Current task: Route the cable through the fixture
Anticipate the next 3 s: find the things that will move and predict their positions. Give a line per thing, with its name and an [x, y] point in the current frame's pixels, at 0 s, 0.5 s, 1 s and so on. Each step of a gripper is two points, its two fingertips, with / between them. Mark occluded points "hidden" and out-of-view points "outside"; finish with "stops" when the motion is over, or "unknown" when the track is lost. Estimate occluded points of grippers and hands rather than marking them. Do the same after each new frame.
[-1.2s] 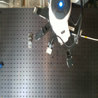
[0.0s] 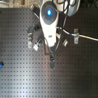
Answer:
white cable with colored bands: [51, 25] [50, 26] [50, 26] [49, 26] [50, 27] [49, 28] [50, 28]
robot's right gripper: [49, 30]/[49, 29] [48, 31]/[48, 30] [47, 30]/[47, 29] [48, 31]/[48, 30] [49, 31]/[48, 30] [49, 31]/[48, 31] [50, 31]/[49, 30]

